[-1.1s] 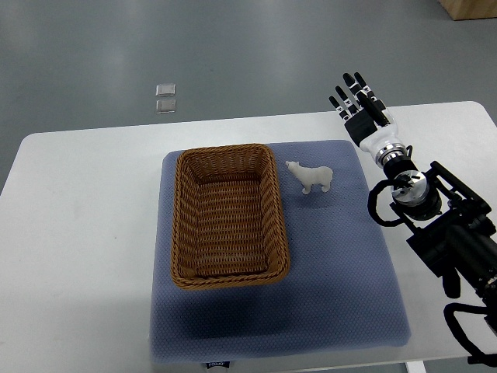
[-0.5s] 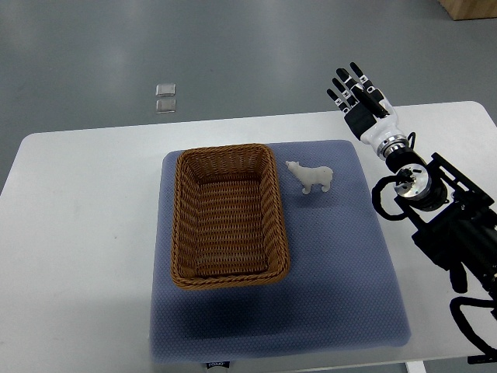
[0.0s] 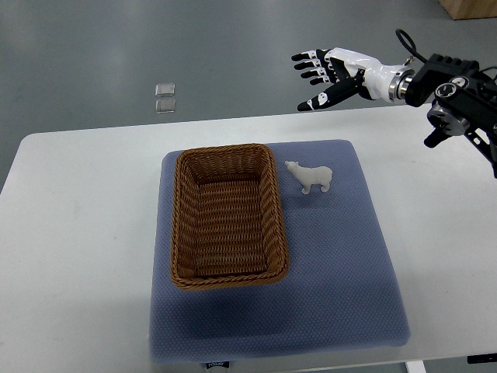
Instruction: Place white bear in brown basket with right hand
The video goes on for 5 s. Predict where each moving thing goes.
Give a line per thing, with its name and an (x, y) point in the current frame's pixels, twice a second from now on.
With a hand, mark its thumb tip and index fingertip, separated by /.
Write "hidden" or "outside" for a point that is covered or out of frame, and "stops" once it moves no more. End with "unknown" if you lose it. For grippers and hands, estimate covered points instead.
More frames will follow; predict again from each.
white toy bear: (311, 177) (311, 177) (311, 177) (311, 177) (311, 177) (311, 173) (303, 121) (284, 94) (231, 159) (208, 195) (222, 196)
right robot hand: (300, 108)/(293, 58) (323, 136)/(297, 96) (315, 166)/(290, 128) (311, 188)/(287, 152) (307, 193)/(290, 162) (307, 184)/(300, 158) (301, 134)/(291, 103) (285, 109)/(272, 74) (231, 172)/(219, 140) (208, 208)/(196, 178) (224, 210)/(208, 180)

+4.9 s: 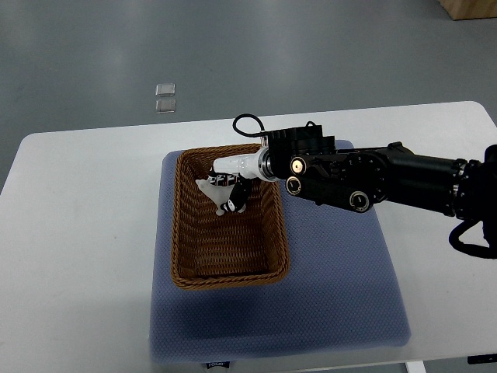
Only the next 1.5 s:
right robot hand: (222, 208)/(210, 180) (232, 218)/(200, 180) (252, 137)/(232, 88) (303, 73)/(318, 55)

